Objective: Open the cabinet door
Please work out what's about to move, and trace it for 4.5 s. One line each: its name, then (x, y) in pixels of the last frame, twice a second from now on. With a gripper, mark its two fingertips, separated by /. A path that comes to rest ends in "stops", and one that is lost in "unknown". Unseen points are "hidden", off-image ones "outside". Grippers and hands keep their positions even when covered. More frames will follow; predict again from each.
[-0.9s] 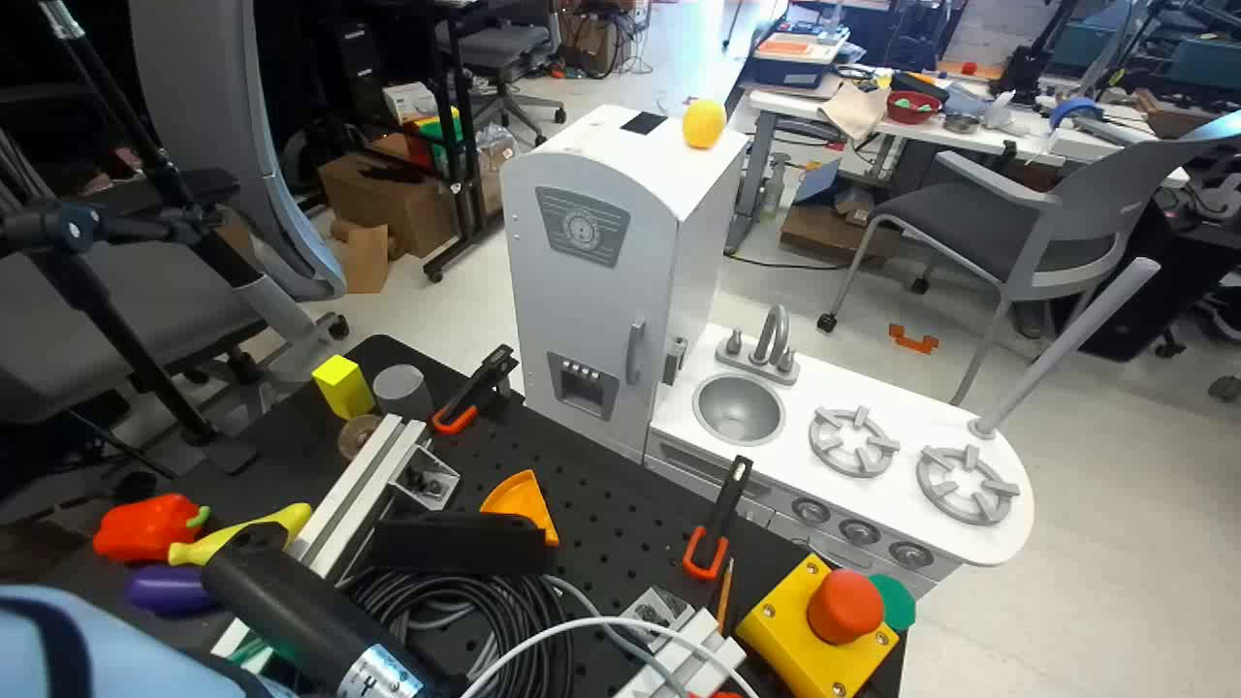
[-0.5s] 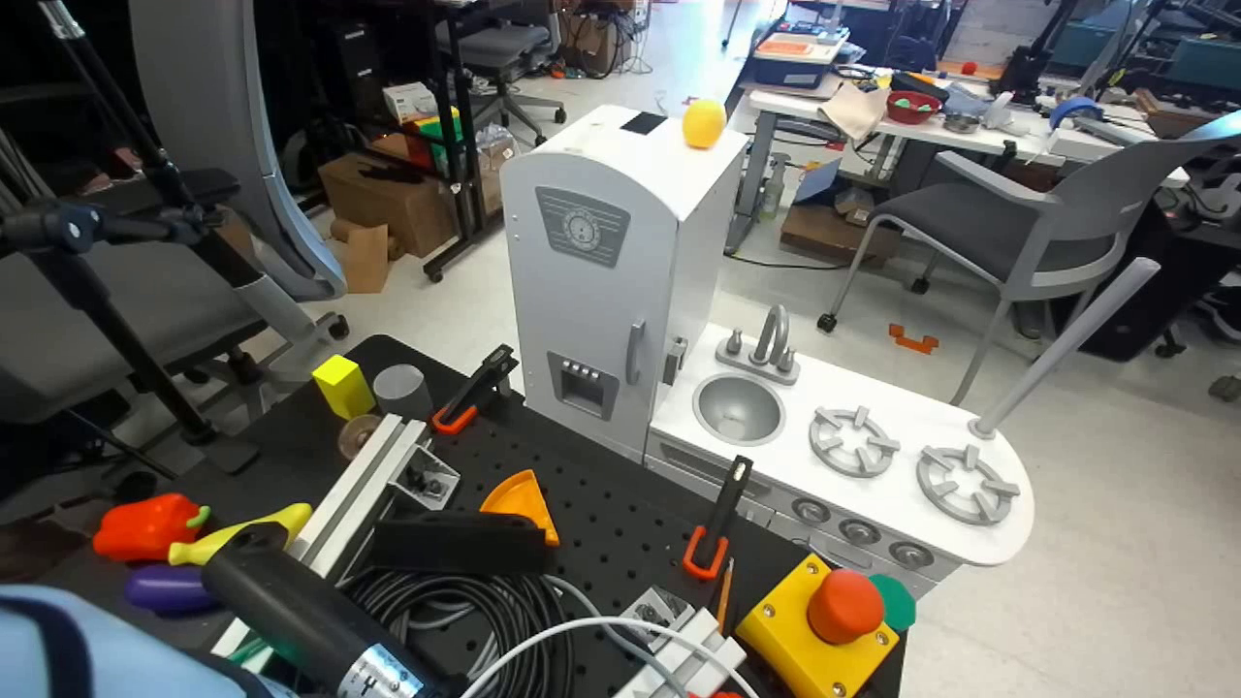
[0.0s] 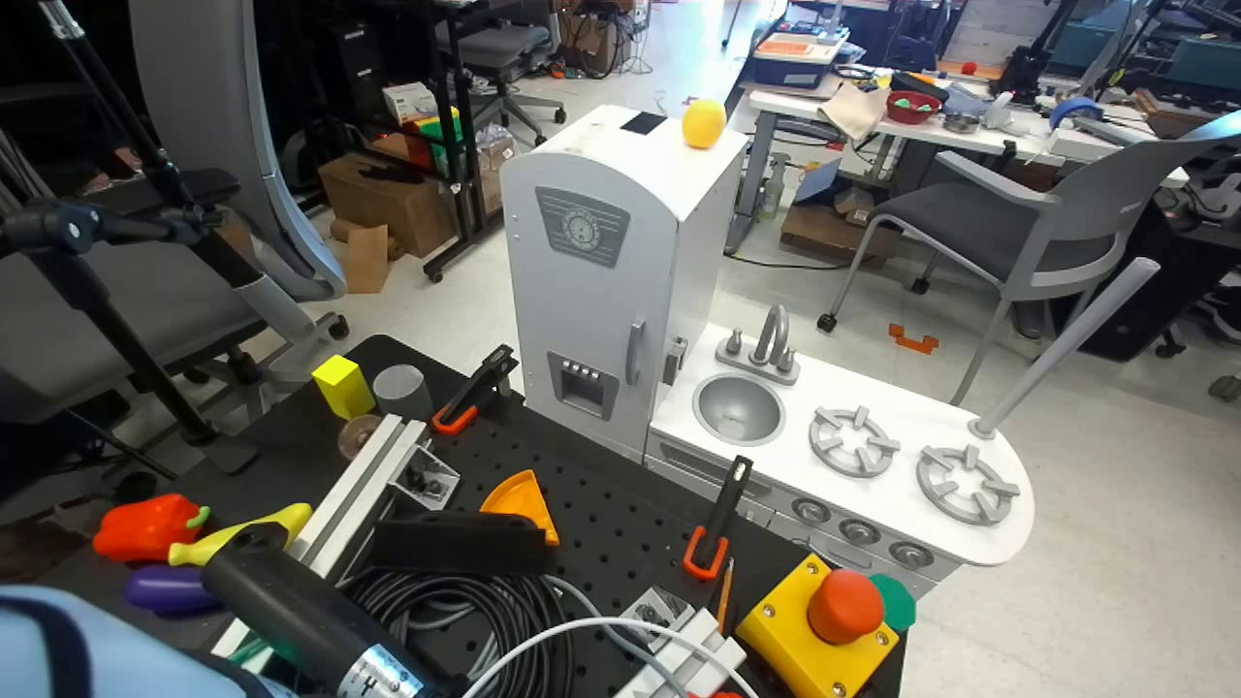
white toy fridge cabinet door: (587, 302) (587, 302) (587, 302) (587, 302) (582, 305) (559, 306) (517, 293) (481, 277) stops
gripper: outside outside (709, 78)/(658, 61) (676, 151)/(631, 141) (674, 177)/(628, 173) (649, 196)/(600, 198) (589, 182)/(529, 191) (578, 156)/(513, 167) (603, 91)/(543, 96) (614, 32)/(554, 32)

